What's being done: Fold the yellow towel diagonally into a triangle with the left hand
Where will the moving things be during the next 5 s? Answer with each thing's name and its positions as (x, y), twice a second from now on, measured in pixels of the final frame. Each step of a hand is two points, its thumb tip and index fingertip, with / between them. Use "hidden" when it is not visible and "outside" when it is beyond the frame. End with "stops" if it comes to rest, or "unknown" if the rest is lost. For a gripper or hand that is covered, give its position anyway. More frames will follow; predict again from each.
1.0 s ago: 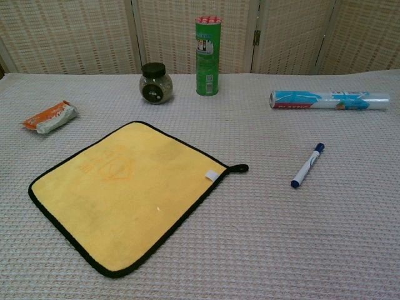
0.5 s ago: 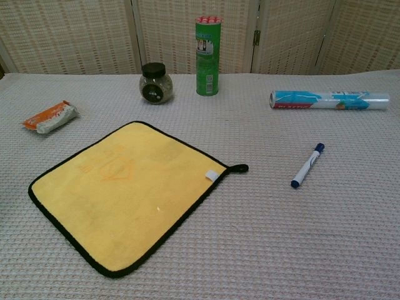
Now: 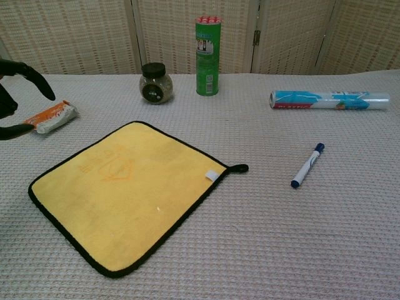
five-fingered robot hand: (33, 127)/(53, 99) (87, 111)/(101, 88) (105, 112)/(115, 95) (120, 119)/(126, 109) (130, 123)/(135, 115) (135, 126)/(140, 115) (132, 130)/(137, 119) (133, 132)/(135, 121) (134, 126)/(134, 118) (127, 127)/(127, 119) (115, 141)/(116, 133)

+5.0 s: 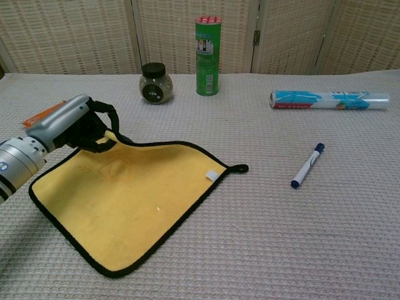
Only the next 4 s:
yellow towel with dark backing: (123, 197) (122, 204) (121, 208) (120, 210) (119, 213) (119, 215) (118, 217) (119, 220) (119, 221)
five-fingered robot hand: (115, 141)/(116, 133) (95, 185)/(97, 176) (94, 208)/(96, 198) (103, 228)/(106, 217) (109, 244)/(113, 232) (114, 252)/(123, 232) (115, 253)/(137, 211) (102, 254)/(128, 207) (27, 182)/(53, 139)

